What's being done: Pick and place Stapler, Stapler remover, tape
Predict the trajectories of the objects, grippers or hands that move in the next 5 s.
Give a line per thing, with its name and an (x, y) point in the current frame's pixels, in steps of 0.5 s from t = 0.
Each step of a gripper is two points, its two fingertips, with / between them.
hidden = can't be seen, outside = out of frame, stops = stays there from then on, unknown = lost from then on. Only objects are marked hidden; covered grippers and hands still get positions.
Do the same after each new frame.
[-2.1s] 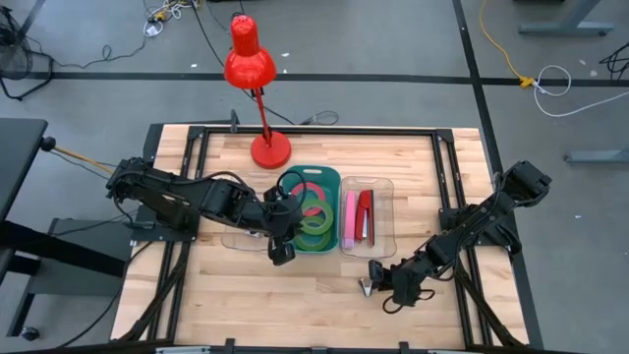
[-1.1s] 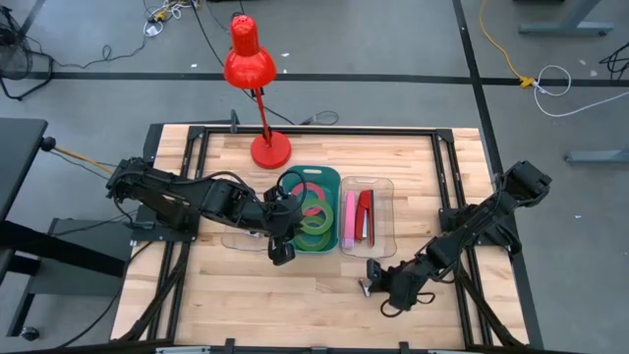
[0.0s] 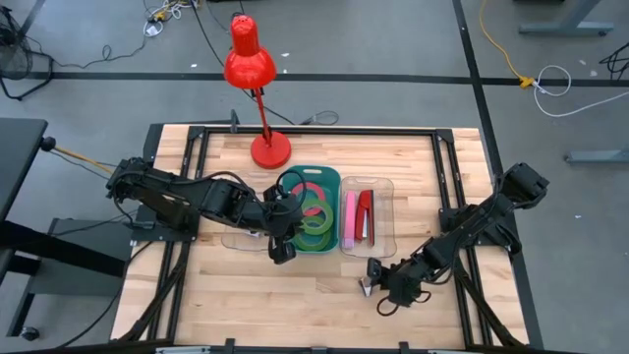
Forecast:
grey staple remover: (367, 286) (367, 286) (367, 284) (354, 283) (340, 271) (346, 228) (372, 173) (370, 163) (367, 154) (365, 146) (360, 145)
robot's left gripper: (302, 224)/(303, 229) (302, 225)/(303, 229) (302, 225)/(303, 229) (302, 225)/(303, 229) (302, 225)/(303, 229) (303, 224)/(303, 229) (322, 218)/(322, 223) (332, 177)/(333, 182) (337, 138)/(339, 145) (336, 119)/(340, 138) (347, 133)/(348, 152)
robot's right gripper: (381, 289)/(372, 285) (377, 287)/(372, 284) (374, 286)/(374, 285) (362, 287)/(362, 287) (349, 277)/(348, 277) (350, 238)/(350, 238) (380, 180)/(380, 180) (378, 171)/(378, 171) (373, 161)/(373, 161) (371, 147)/(371, 147) (365, 149)/(365, 148)

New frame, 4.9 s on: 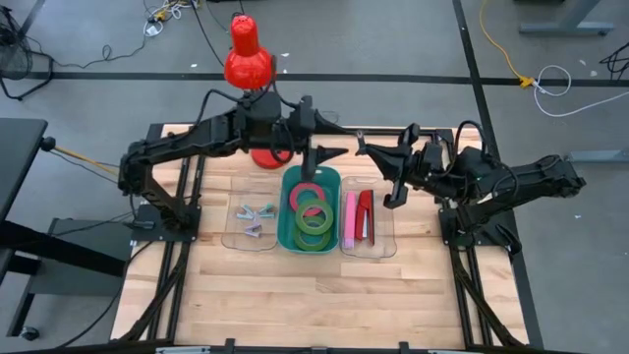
grey staple remover: (361, 144) (357, 148) (356, 151) (355, 153) (354, 154) (354, 155) (342, 159) (318, 162) (305, 165) (294, 184) (278, 199)
robot's left gripper: (344, 129)/(346, 149) (348, 135)/(349, 153) (348, 138)/(349, 152) (348, 141)/(348, 150) (348, 145)/(348, 147) (347, 147)/(347, 148) (339, 151)/(339, 152) (307, 156)/(307, 156) (302, 165)/(302, 165) (286, 182)/(286, 182) (268, 193)/(268, 193)
robot's right gripper: (366, 147)/(366, 147) (362, 152)/(362, 152) (361, 156)/(361, 156) (360, 156)/(360, 156) (360, 157)/(360, 157) (359, 158)/(360, 156) (366, 160)/(367, 150) (363, 172)/(364, 162) (366, 176)/(366, 176) (386, 184)/(386, 184) (401, 194)/(401, 194)

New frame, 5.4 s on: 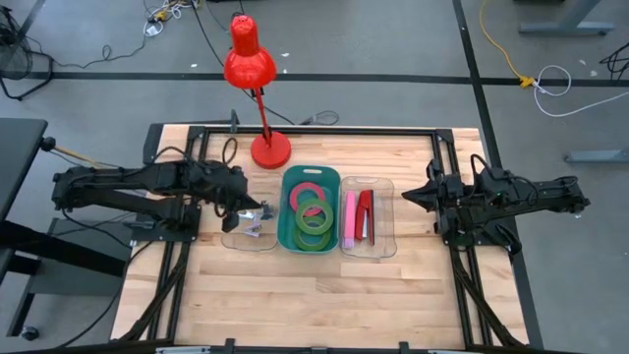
robot's left gripper: (260, 206)/(260, 206) (251, 203)/(251, 203) (254, 196)/(255, 198) (254, 191)/(257, 200) (267, 193)/(268, 199) (272, 198)/(272, 199) (276, 209)/(276, 209) (266, 219)/(266, 219) (257, 222)/(257, 222) (252, 219)/(252, 219) (249, 214)/(249, 214)

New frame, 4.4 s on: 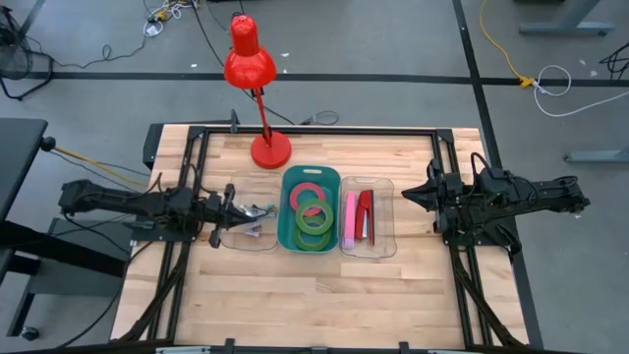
robot's left gripper: (253, 220)/(253, 220) (250, 216)/(250, 216) (247, 208)/(247, 208) (247, 211)/(247, 211) stops

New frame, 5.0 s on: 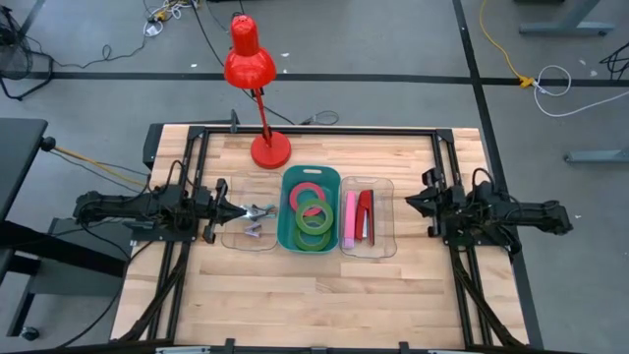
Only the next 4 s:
robot's right gripper: (406, 200)/(405, 198) (396, 208)/(396, 206) stops

